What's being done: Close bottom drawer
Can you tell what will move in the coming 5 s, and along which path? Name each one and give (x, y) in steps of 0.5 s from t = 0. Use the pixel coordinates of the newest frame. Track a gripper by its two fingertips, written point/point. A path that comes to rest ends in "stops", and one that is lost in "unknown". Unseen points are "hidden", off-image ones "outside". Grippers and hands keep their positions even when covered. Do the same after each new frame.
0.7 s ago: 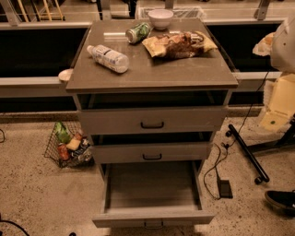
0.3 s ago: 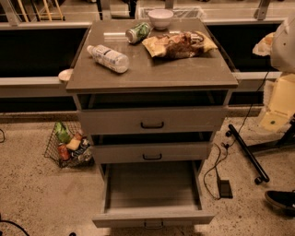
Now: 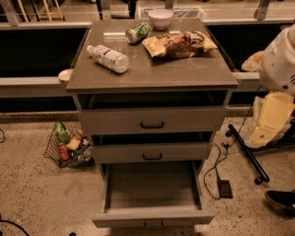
white robot gripper with yellow fingers: (242, 67)/(248, 145) (220, 101)/(227, 171) (204, 122)/(210, 187) (193, 137)/(196, 198) (183, 153)/(185, 210) (169, 170)/(171, 222) (164, 178)/(166, 228) (164, 183)/(166, 230) (166, 192)/(170, 234) (168, 205)/(175, 234) (168, 218)/(171, 234)

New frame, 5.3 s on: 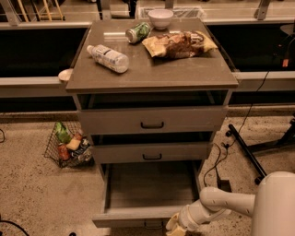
gray drawer with black handle: (153, 195) (153, 195) (153, 195) (153, 194) (153, 192) (152, 190) (152, 184) (152, 179) (152, 179) (152, 177) (151, 173)
white robot gripper with yellow fingers: (167, 227)/(168, 234) (168, 230)/(169, 234) (169, 232)/(171, 234) (170, 229)/(172, 234) (171, 226)/(172, 232) (171, 218)/(174, 234) (172, 208)/(177, 234) (173, 201)/(178, 234) (171, 200)/(175, 230) (171, 200)/(172, 212) (171, 193)/(171, 204)

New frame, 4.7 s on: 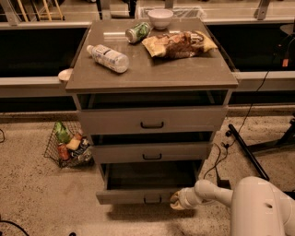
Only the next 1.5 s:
gray drawer with black handle: (152, 177) (151, 171) (151, 165) (151, 161)
white robot gripper with yellow fingers: (171, 200)/(171, 206) (172, 190)/(171, 204) (175, 180)/(173, 205) (178, 174)/(174, 207)

